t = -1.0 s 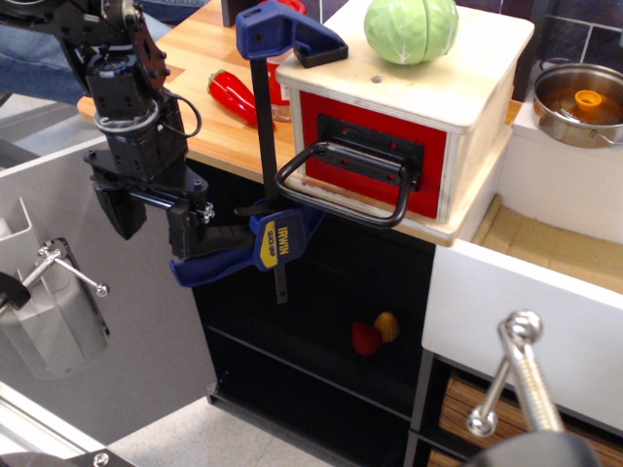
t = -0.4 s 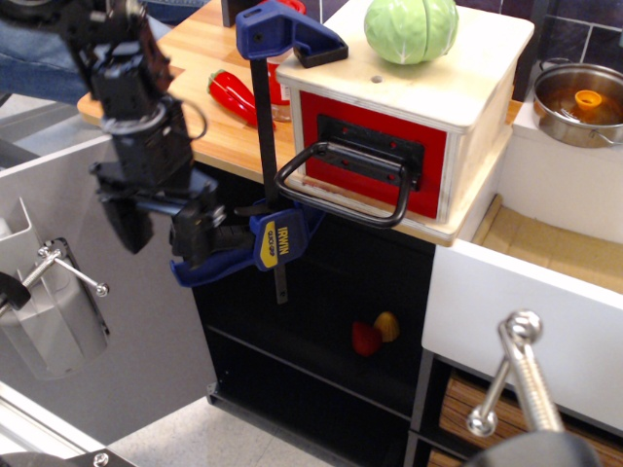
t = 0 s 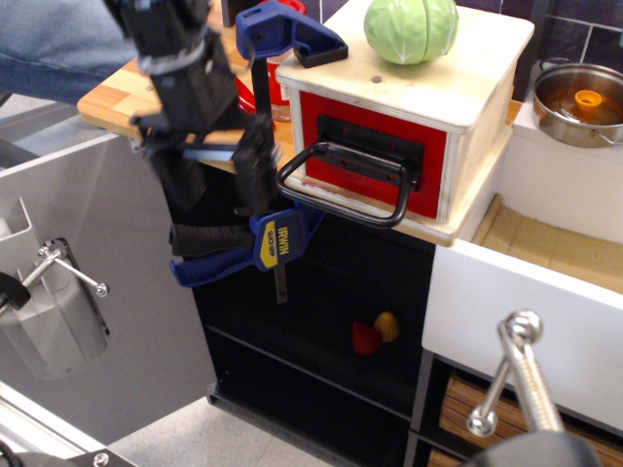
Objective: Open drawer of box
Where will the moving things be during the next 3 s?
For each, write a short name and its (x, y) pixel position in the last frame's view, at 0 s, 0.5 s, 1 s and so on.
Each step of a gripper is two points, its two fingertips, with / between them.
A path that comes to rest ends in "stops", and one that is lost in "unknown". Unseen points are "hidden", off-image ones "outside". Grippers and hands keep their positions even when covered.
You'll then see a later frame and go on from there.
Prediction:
red-fronted wooden drawer: (366, 161) (366, 161) (366, 161) (365, 162) (358, 170) (348, 180) (329, 195)
black robot gripper: (185, 212)/(256, 212) (245, 198)/(319, 206) (295, 198)/(367, 210) (303, 202)/(375, 216) (290, 232)/(362, 253) (270, 255)/(338, 279) (237, 293)/(302, 323)

